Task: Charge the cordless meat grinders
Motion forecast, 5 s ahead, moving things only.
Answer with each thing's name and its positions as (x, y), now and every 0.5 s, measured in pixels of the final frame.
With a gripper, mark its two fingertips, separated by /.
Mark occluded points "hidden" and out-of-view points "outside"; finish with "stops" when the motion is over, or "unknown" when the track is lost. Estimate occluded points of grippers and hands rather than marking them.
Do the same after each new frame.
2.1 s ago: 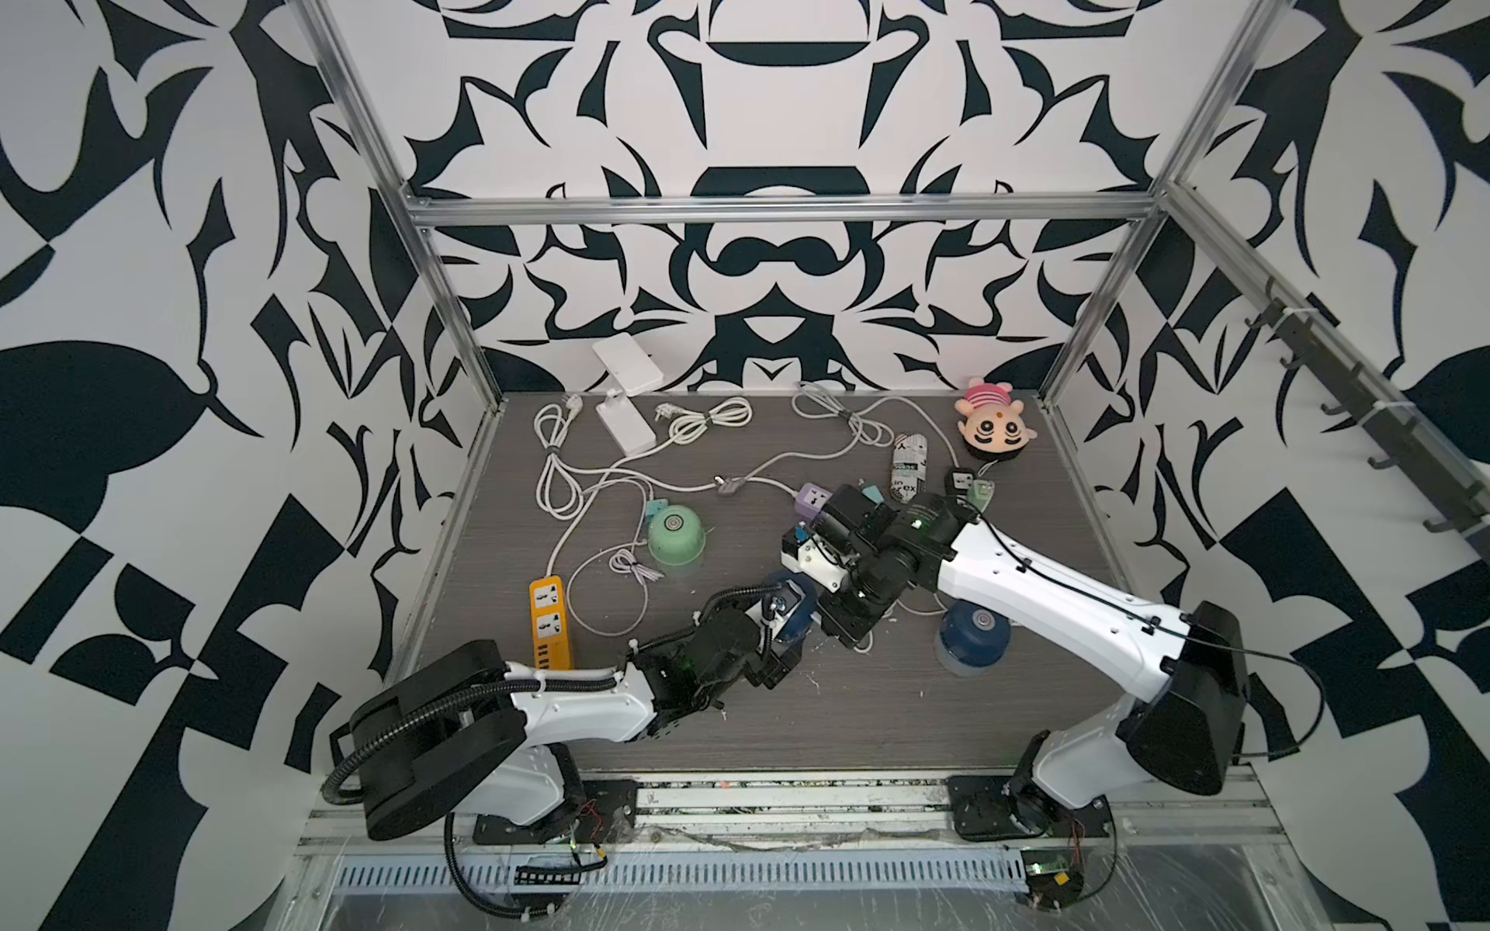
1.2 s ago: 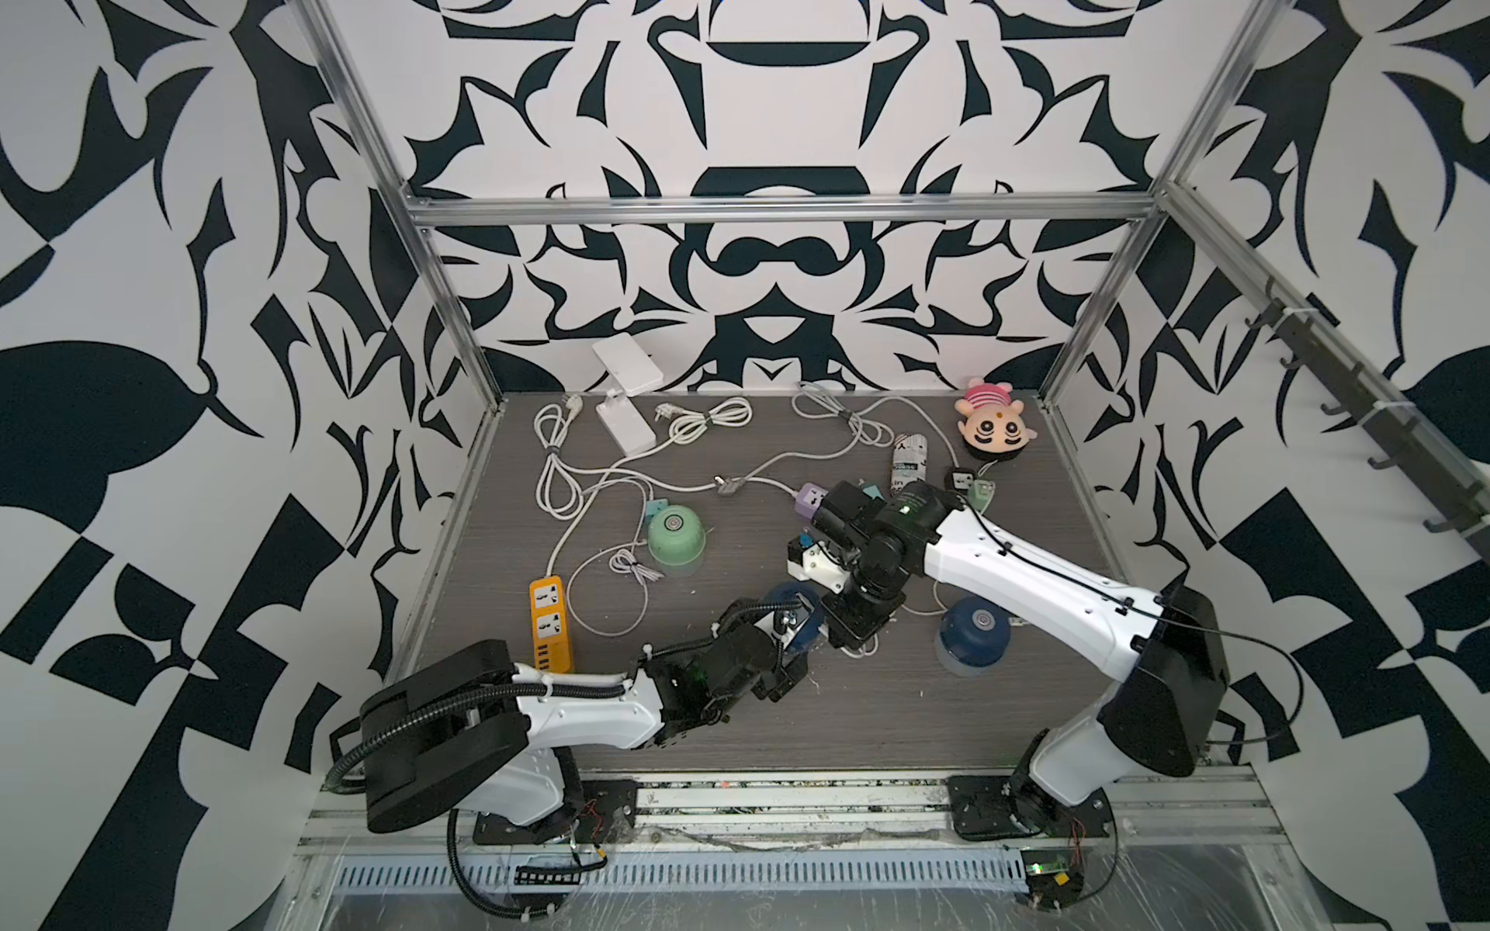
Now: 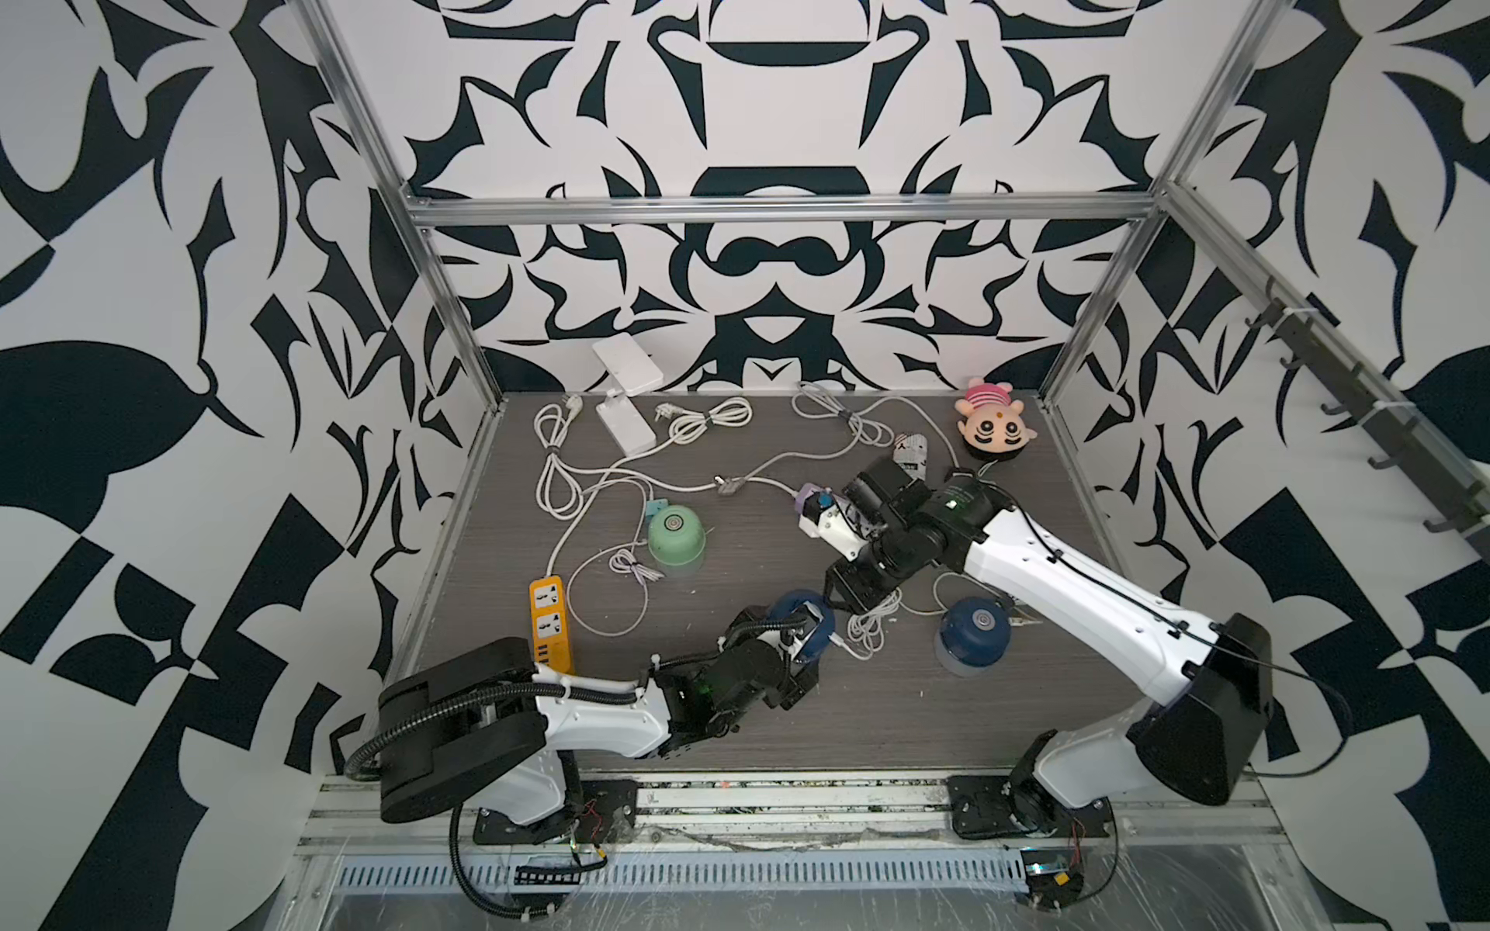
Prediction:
teal USB charger: hidden hidden hidden (871, 493) (871, 493) (874, 488) (875, 480) (825, 531) (800, 555) (794, 559) (798, 546)
robot's left gripper: (774, 608)/(816, 652) (784, 606)/(824, 645) (797, 580)/(844, 619) (776, 603)/(822, 643) (756, 609)/(807, 642) (726, 562)/(786, 577) (739, 510)/(789, 506) (779, 545)/(817, 530) (785, 552)/(817, 539) stops
robot's right gripper: (818, 601)/(832, 590) (856, 536)/(878, 527) (865, 509)/(893, 507) (850, 485)/(879, 485) (859, 495)/(879, 493) (867, 486)/(878, 485) (873, 480)/(884, 478) (820, 537)/(827, 528) (798, 552)/(804, 542) stops

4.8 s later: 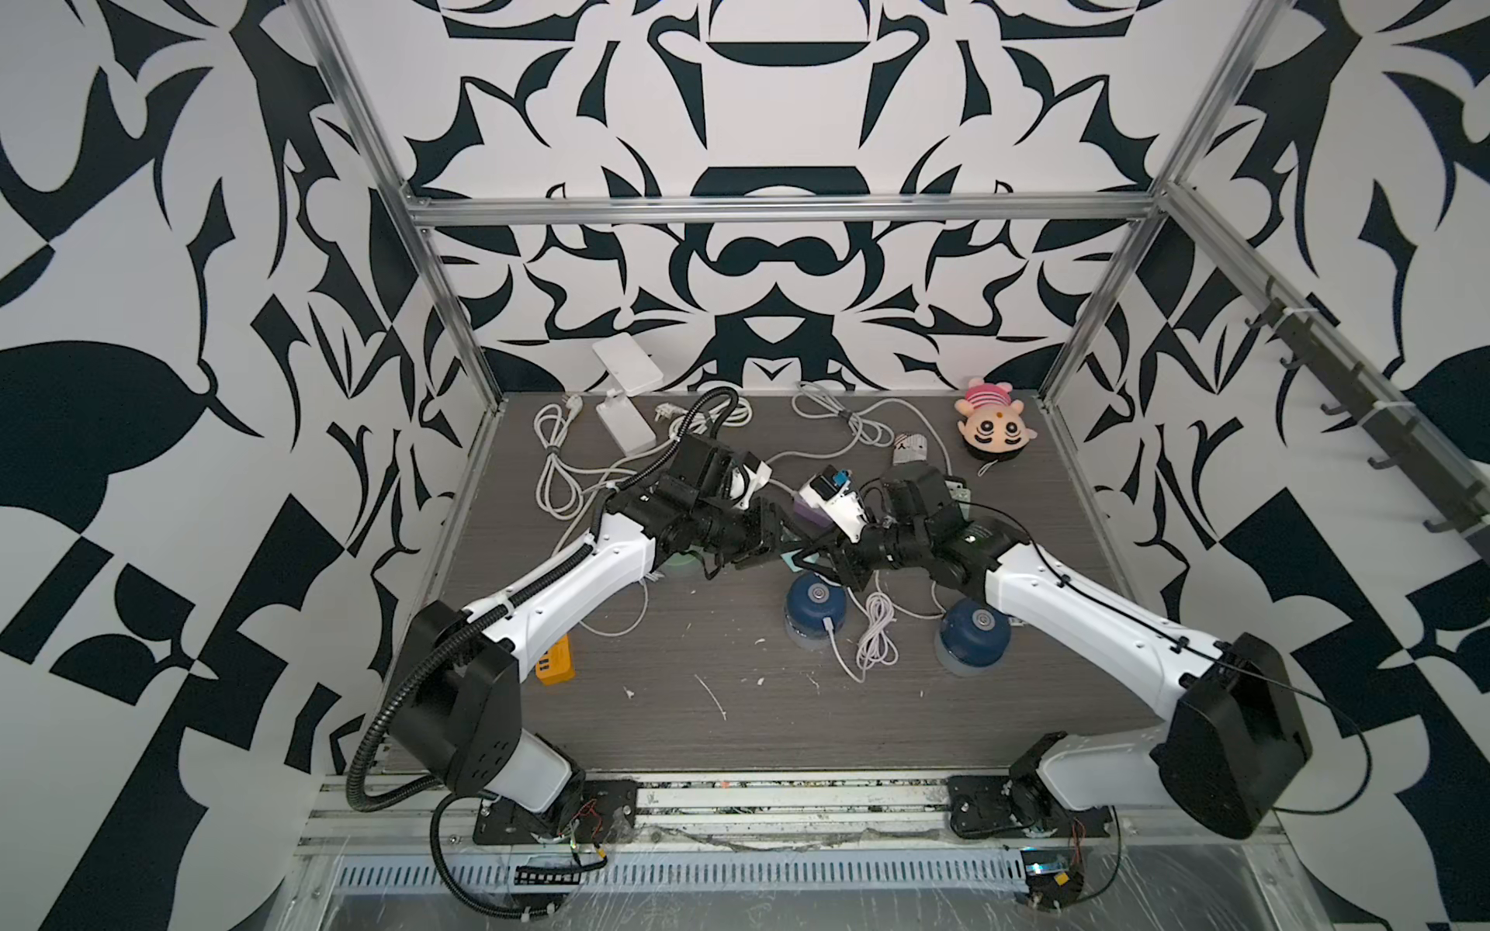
teal USB charger: (794, 559) (808, 522) (821, 485) (828, 459) (834, 437) (839, 431) (845, 434) (842, 432) (818, 445) (791, 479) (794, 493)
white charging cable: (875, 628) (871, 605) (867, 582) (867, 572) (868, 566) (870, 565) (872, 566) (872, 566) (868, 570) (866, 587) (866, 591)
robot's left gripper: (789, 554)/(809, 545) (792, 544)/(809, 547) (802, 471)/(817, 493) (817, 440)/(831, 460) (821, 419)/(834, 439) (824, 416)/(836, 437) (828, 418)/(839, 439) (835, 415)/(845, 438) (797, 423)/(809, 434) (777, 476)/(789, 465) (782, 496)/(789, 476)
robot's right gripper: (793, 557)/(799, 547) (828, 504)/(852, 489) (849, 443)/(852, 459) (857, 423)/(850, 444) (863, 418)/(853, 442) (845, 411)/(834, 433) (845, 399)/(833, 417) (874, 397)/(855, 422) (901, 420)/(902, 429) (862, 524)/(879, 500) (828, 514)/(847, 478)

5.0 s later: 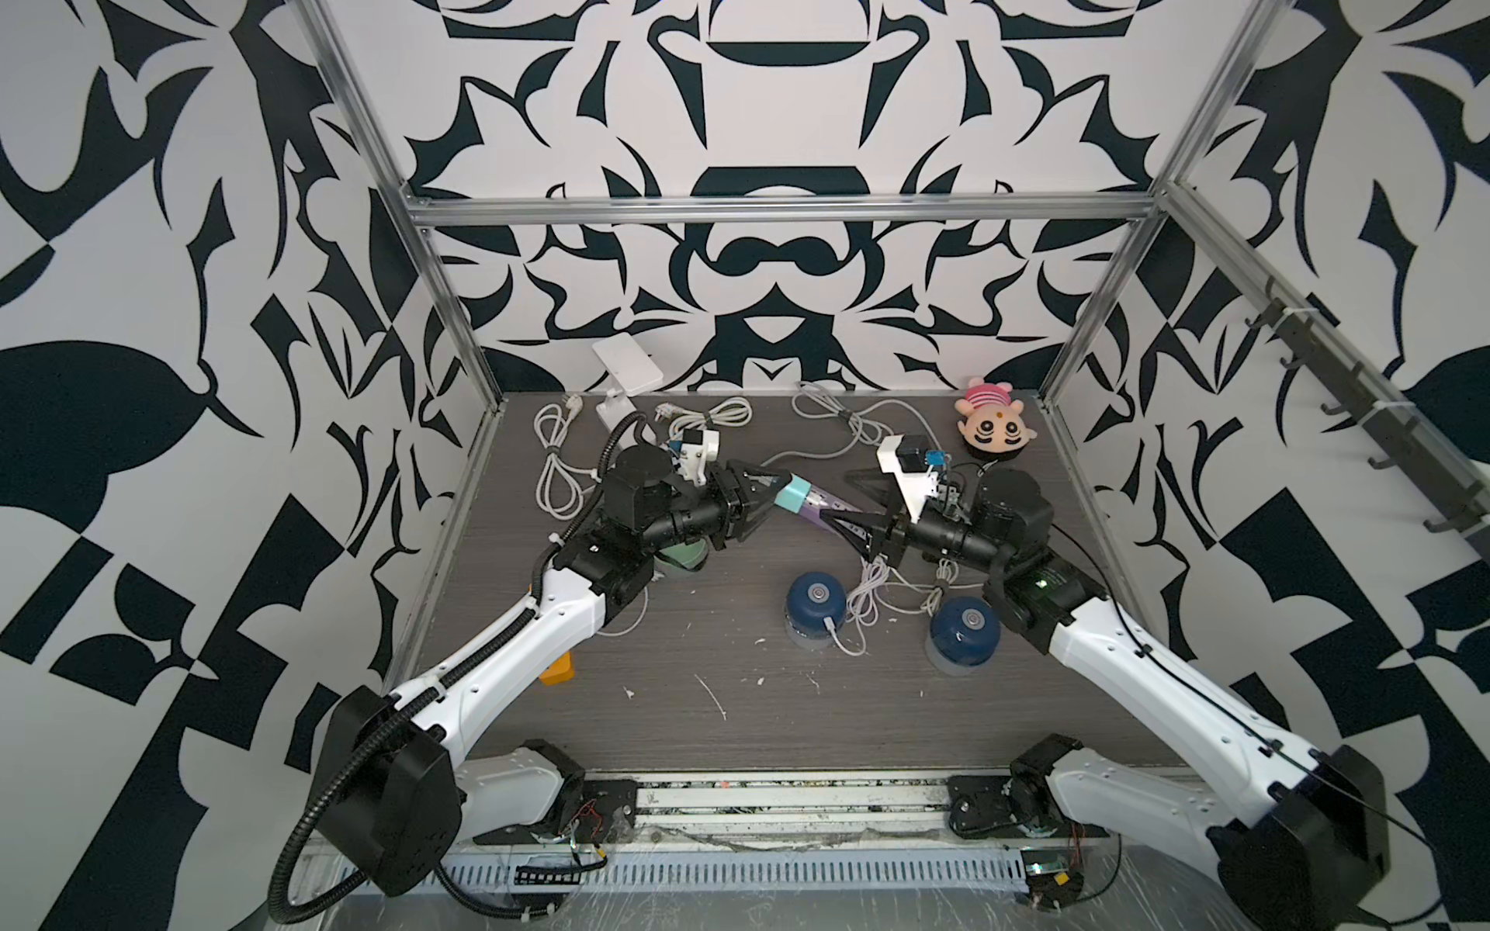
teal USB charger: (794, 493) (792, 490) (790, 485) (791, 484) (821, 487) (846, 489) stops
robot's left gripper: (782, 496)/(789, 476) (783, 494)/(788, 473) (782, 494)/(786, 472) (780, 499)/(786, 465) (706, 513)/(740, 484) (702, 548)/(744, 531) (734, 531)/(782, 534) (739, 527)/(787, 533) (737, 533)/(784, 537) (732, 547)/(779, 549) (730, 550)/(777, 552)
robot's right gripper: (828, 514)/(847, 478) (801, 513)/(815, 483) (792, 494)/(799, 479) (792, 494)/(797, 481) (835, 476)/(845, 463) (845, 488)/(852, 475) (851, 496)/(857, 484) (848, 498)/(853, 487) (848, 500)/(853, 489) (844, 499)/(849, 488) (829, 497)/(834, 485)

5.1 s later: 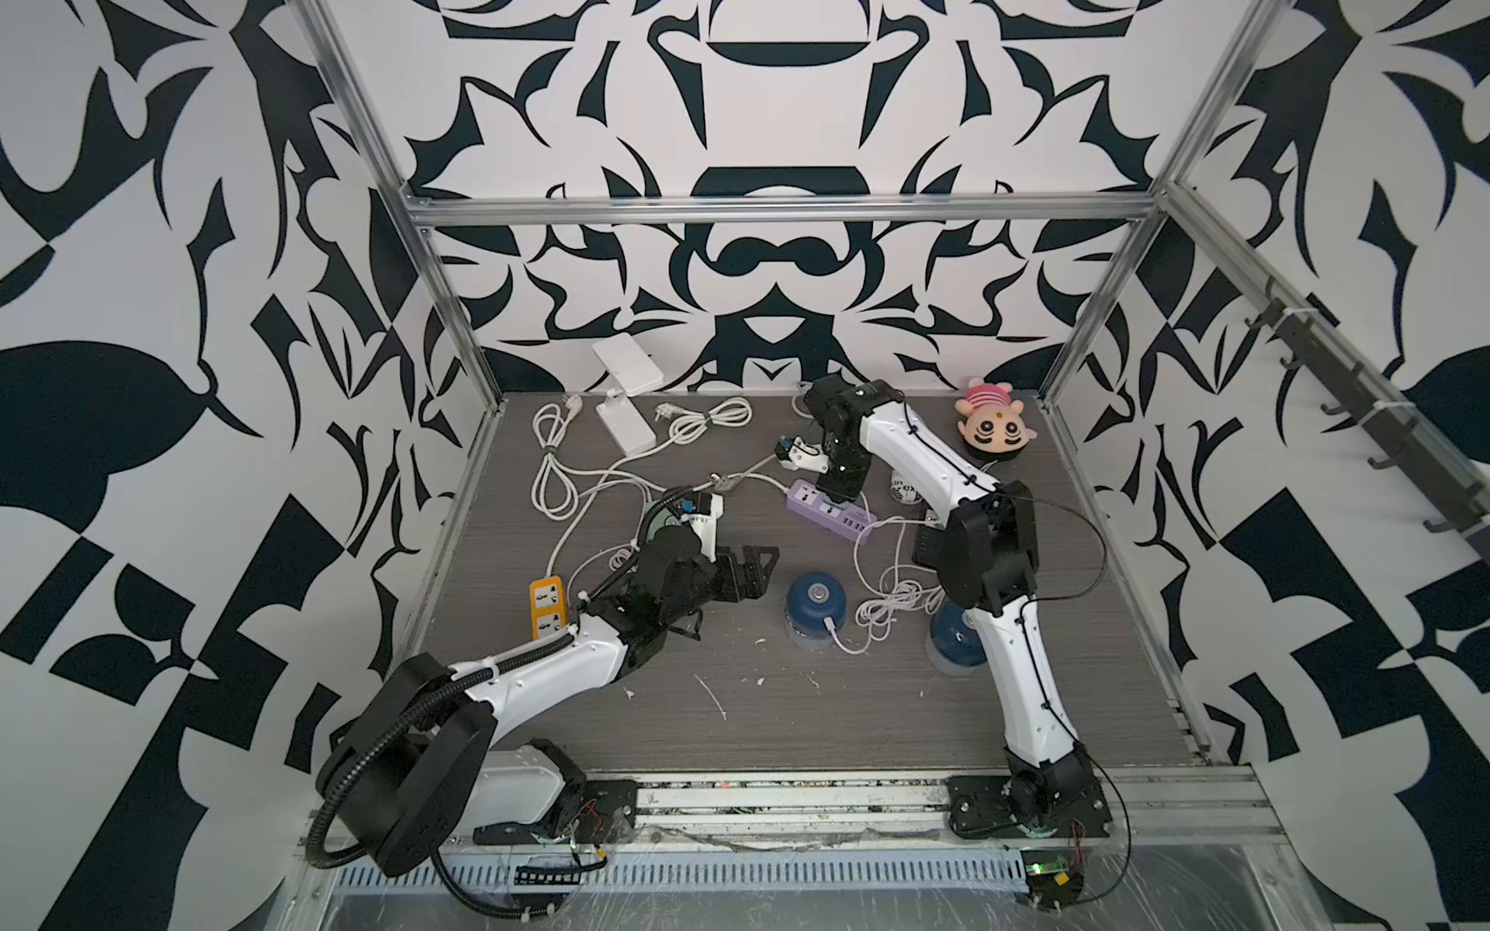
blue meat grinder: (815, 605) (815, 605) (815, 605) (815, 605) (815, 605) (815, 605) (835, 596) (849, 589) stops
robot's left gripper: (730, 550)/(776, 551) (725, 549)/(771, 550) (716, 554)/(762, 556) (719, 603)/(761, 609) (746, 652)/(785, 669) (768, 648)/(804, 671) (800, 625)/(834, 649) (811, 605)/(853, 636) (743, 580)/(801, 609) (604, 523)/(666, 504) (589, 560)/(621, 542)
robot's right gripper: (828, 497)/(833, 485) (825, 499)/(830, 488) (826, 499)/(831, 488) (825, 502)/(831, 491) (830, 495)/(837, 485) (824, 497)/(856, 462) (840, 446)/(885, 411) (903, 437)/(956, 425) (914, 442)/(954, 441) (793, 509)/(830, 499) (748, 574)/(767, 564)

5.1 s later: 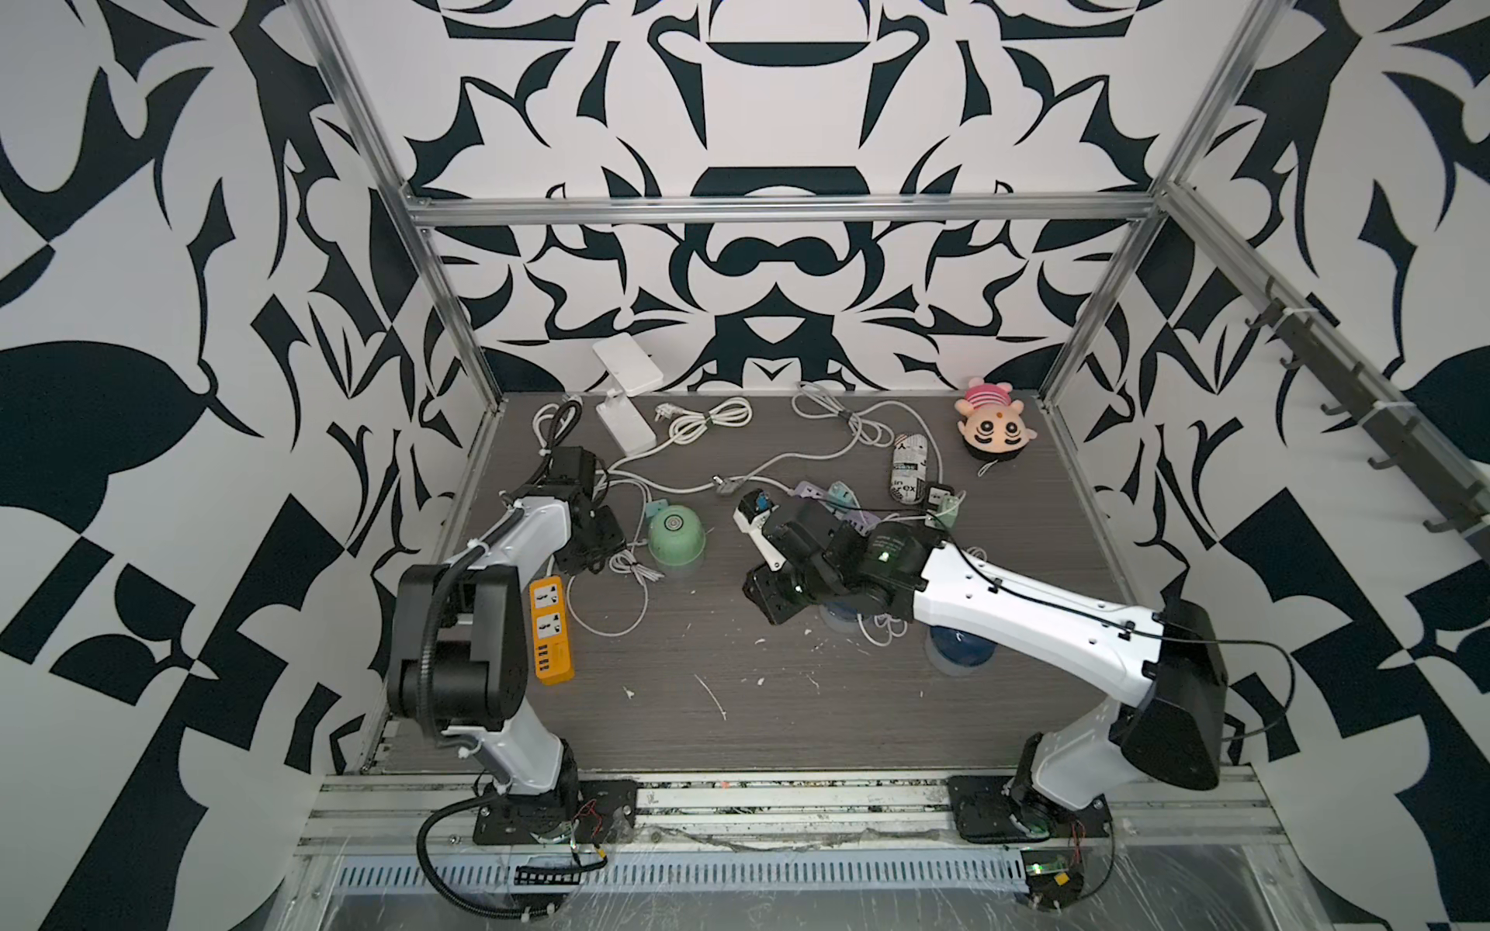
white charging cable: (615, 582) (615, 582) (634, 598) (667, 617) (669, 619) (672, 616) (678, 609) (685, 603) stops
robot's left gripper: (589, 559)/(616, 545) (580, 558)/(614, 544) (613, 575)/(644, 561) (640, 600)/(665, 589) (637, 582)/(655, 576) (643, 581)/(647, 580) (639, 564)/(641, 563) (668, 540)/(669, 540) (680, 543)/(681, 542) (681, 546)/(682, 545) (679, 535)/(708, 512)
robot's right gripper: (738, 586)/(757, 575) (729, 588)/(748, 577) (729, 588)/(747, 578) (729, 589)/(747, 578) (728, 596)/(745, 585) (728, 594)/(745, 584) (726, 579)/(761, 566) (710, 571)/(728, 560) (674, 571)/(687, 562) (670, 560)/(672, 559) (712, 541)/(712, 540)

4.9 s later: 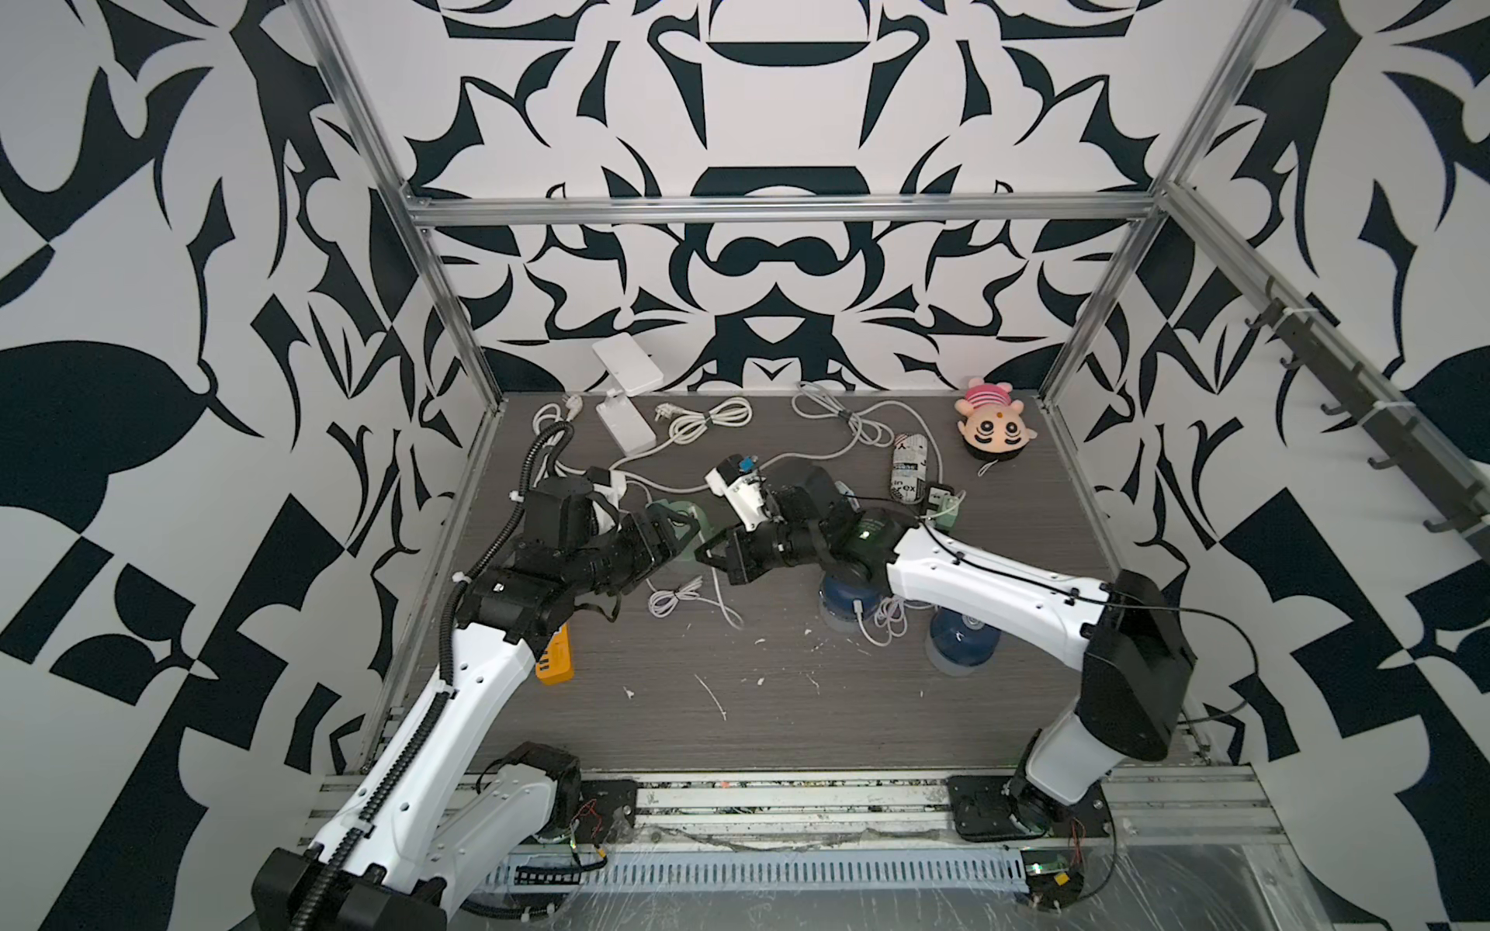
white charging cable: (689, 598) (701, 594) (701, 596) (701, 599) (701, 601) (701, 603) (701, 605) (701, 605) (707, 610) (722, 619) (725, 619)
robot's left gripper: (666, 552)/(700, 526) (717, 501)/(732, 483) (724, 494)/(732, 485) (730, 495)/(731, 494) (722, 507)/(724, 506) (714, 515)/(716, 513) (713, 516)/(714, 514) (711, 515)/(713, 513) (666, 527)/(704, 498) (646, 527)/(696, 504) (659, 520)/(707, 501)
robot's right gripper: (695, 549)/(695, 549) (732, 545)/(732, 545) (729, 547)/(729, 547) (727, 547)/(727, 547) (733, 528)/(746, 522) (707, 542)/(719, 534) (703, 533)/(708, 529) (703, 530)/(704, 529) (729, 538)/(730, 538) (768, 557)/(769, 556) (773, 558)/(773, 558)

